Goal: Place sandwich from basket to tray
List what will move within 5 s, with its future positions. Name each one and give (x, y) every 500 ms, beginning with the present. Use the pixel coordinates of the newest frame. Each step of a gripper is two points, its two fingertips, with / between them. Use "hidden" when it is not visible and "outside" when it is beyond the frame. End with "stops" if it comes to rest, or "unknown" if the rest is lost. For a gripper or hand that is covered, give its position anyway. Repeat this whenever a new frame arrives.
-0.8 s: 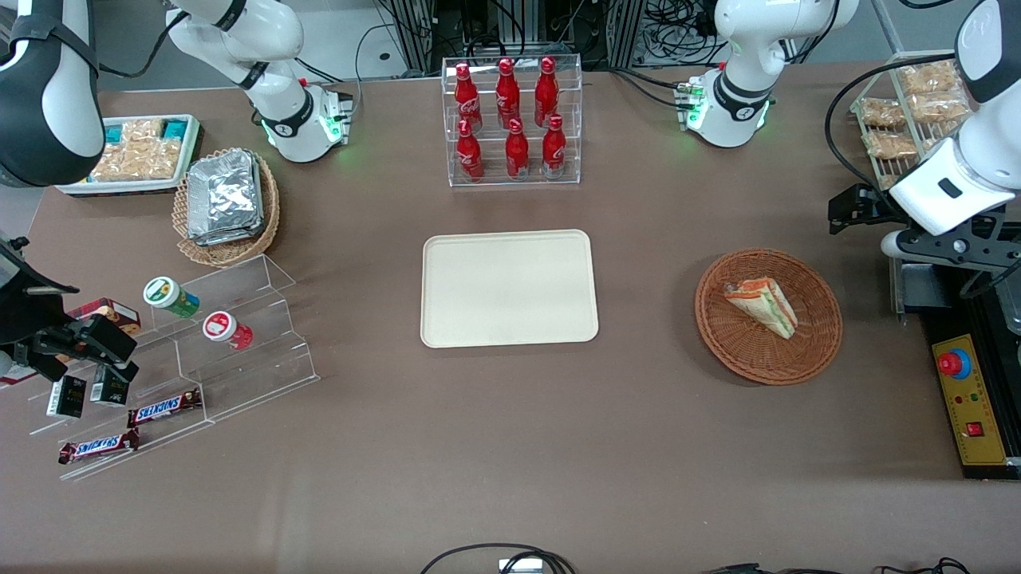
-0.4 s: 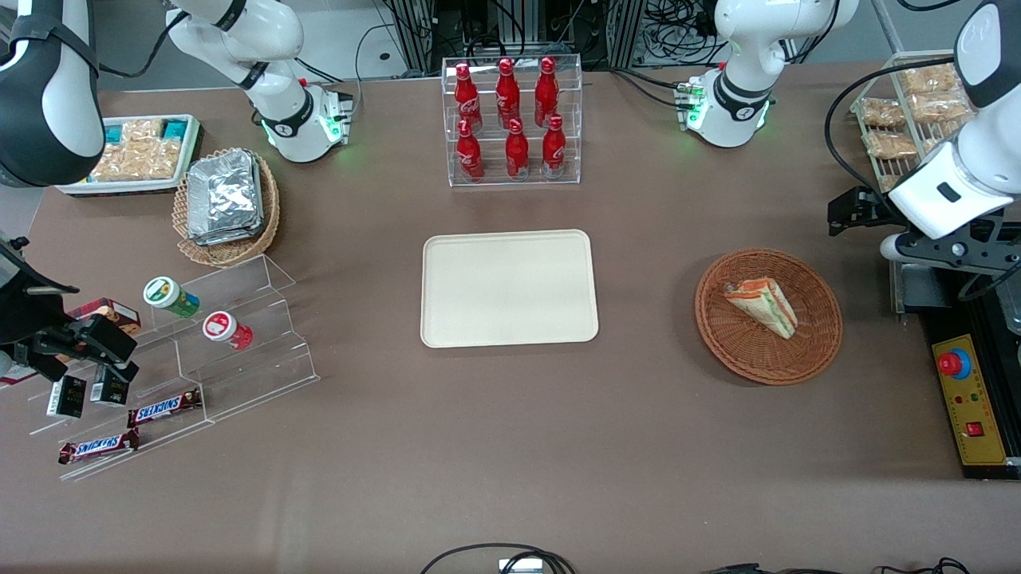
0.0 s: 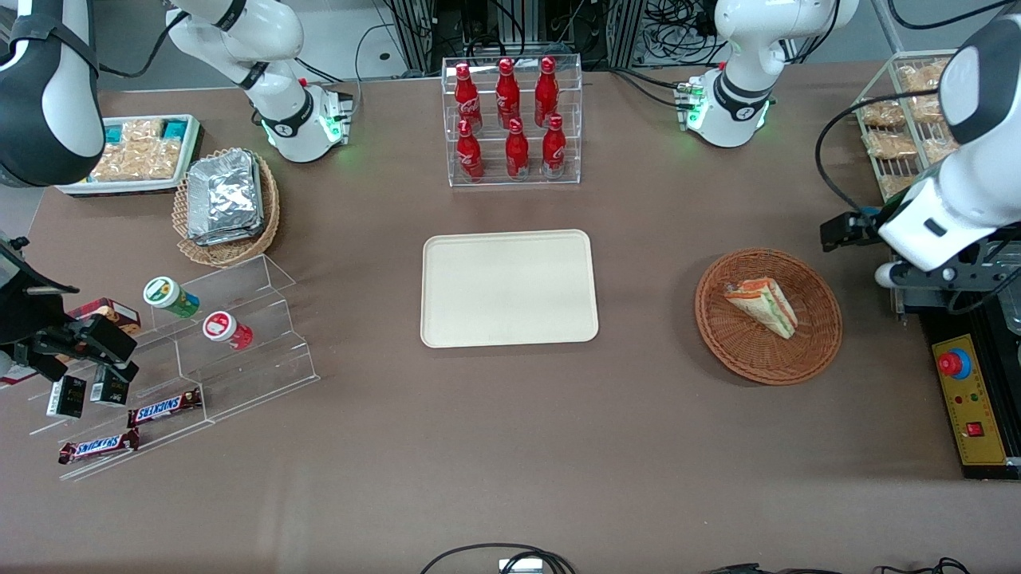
wrapped triangular sandwich: (763, 305) (763, 305) (763, 305) (763, 305) (763, 305) (766, 304) (789, 300) (787, 297) (737, 293) (674, 280) (611, 271)
gripper: (827, 248)/(889, 249) (791, 284)/(842, 271) (768, 301)/(808, 280) (758, 308)/(792, 283) (745, 309)/(776, 285) (754, 304)/(768, 293) (773, 300)/(783, 294) (809, 282)/(818, 281) (745, 276)/(755, 276) (666, 248)/(676, 250) (610, 243)/(618, 245)

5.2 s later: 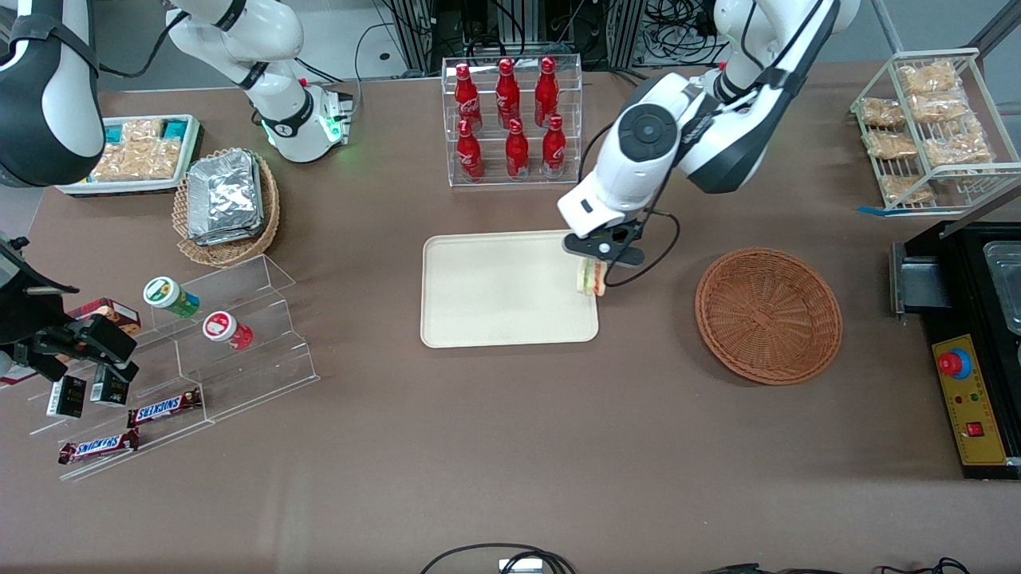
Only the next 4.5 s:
wrapped triangular sandwich: (590, 269) (575, 276) (565, 279) (556, 281) stops
gripper: (590, 241)/(599, 243) (572, 252)/(580, 254) (558, 266)/(566, 267) (550, 268)/(557, 270) (540, 266)/(563, 269) (534, 286)/(577, 283) (579, 313)/(624, 299) (689, 336)/(732, 307) (776, 317)/(824, 291) (863, 270)/(922, 257)

